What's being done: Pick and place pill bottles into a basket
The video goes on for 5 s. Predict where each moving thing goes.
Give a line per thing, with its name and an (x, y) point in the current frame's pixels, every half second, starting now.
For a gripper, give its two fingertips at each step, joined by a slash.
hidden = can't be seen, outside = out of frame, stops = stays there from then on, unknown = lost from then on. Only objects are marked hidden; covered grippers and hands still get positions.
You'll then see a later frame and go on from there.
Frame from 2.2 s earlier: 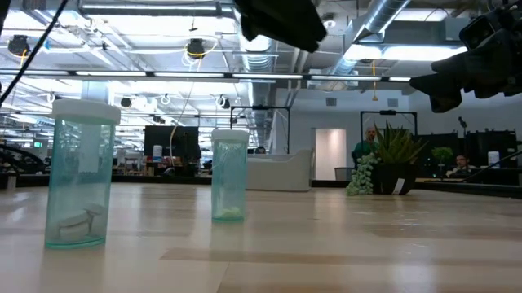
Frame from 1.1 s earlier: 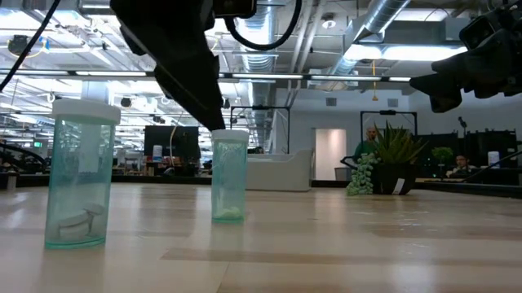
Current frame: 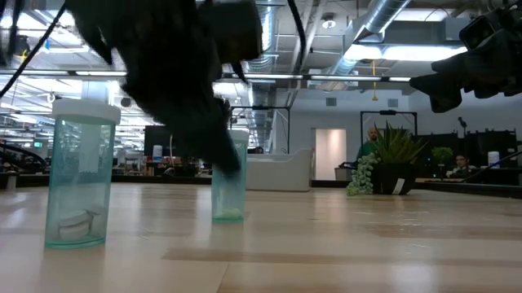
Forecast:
teal pill bottle with yellowish pills: (229, 176) (229, 176) (237, 175) (262, 165) (282, 143) (280, 117) (282, 116) (281, 136) (279, 145) (279, 150) (279, 157)
robot's left gripper: (240, 181)/(235, 171) (249, 208)/(245, 201) (264, 198)/(265, 196) (287, 180)/(291, 180) (301, 163)/(307, 163) (292, 113)/(297, 114) (293, 117)/(298, 117) (284, 139)/(289, 138) (290, 143)/(295, 143) (287, 146)/(291, 146) (287, 160)/(292, 159)

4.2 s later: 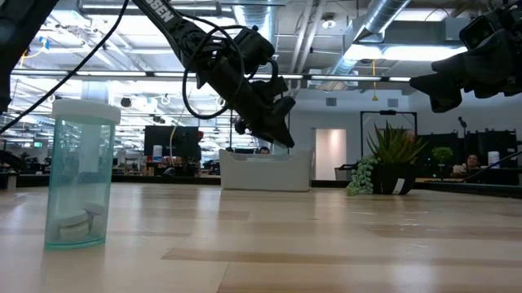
teal pill bottle with yellowish pills: (279, 146) (279, 153) (280, 159) (280, 167) (280, 173) stops
robot's left gripper: (288, 146)/(292, 146) (287, 150)/(291, 150) (288, 160)/(293, 159) (287, 160)/(294, 159) (293, 149)/(302, 148) (292, 69)/(300, 65) (245, 46)/(244, 33) (169, 60)/(152, 40) (110, 125)/(86, 113) (74, 151)/(28, 138) (54, 208)/outside

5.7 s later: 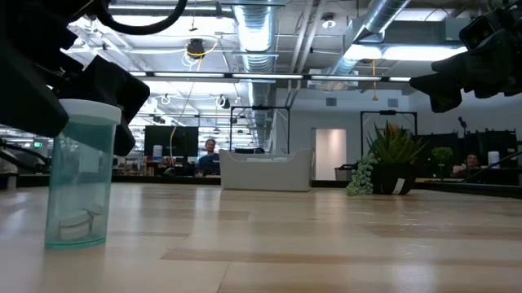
teal pill bottle with white tablets: (82, 173) (89, 172) (197, 148) (246, 126) (245, 139) (241, 155) hidden hidden hidden hidden hidden
robot's left gripper: (127, 143)/(64, 124) (136, 137)/(89, 120) (207, 123)/(201, 116) (259, 103)/(267, 103) (244, 127)/(251, 128) (241, 146)/(248, 146) (243, 147)/(252, 147) (272, 93)/(281, 89) outside outside outside

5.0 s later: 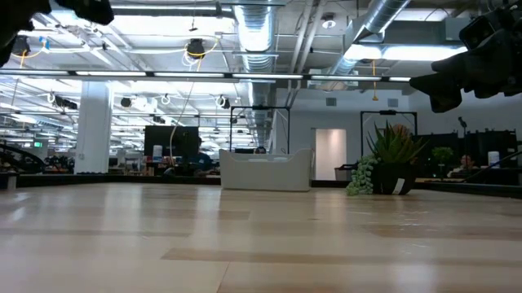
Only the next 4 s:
robot's left gripper: outside outside outside (66, 25)/(23, 7) (61, 26)/(15, 4) (63, 28)/(19, 5) stops

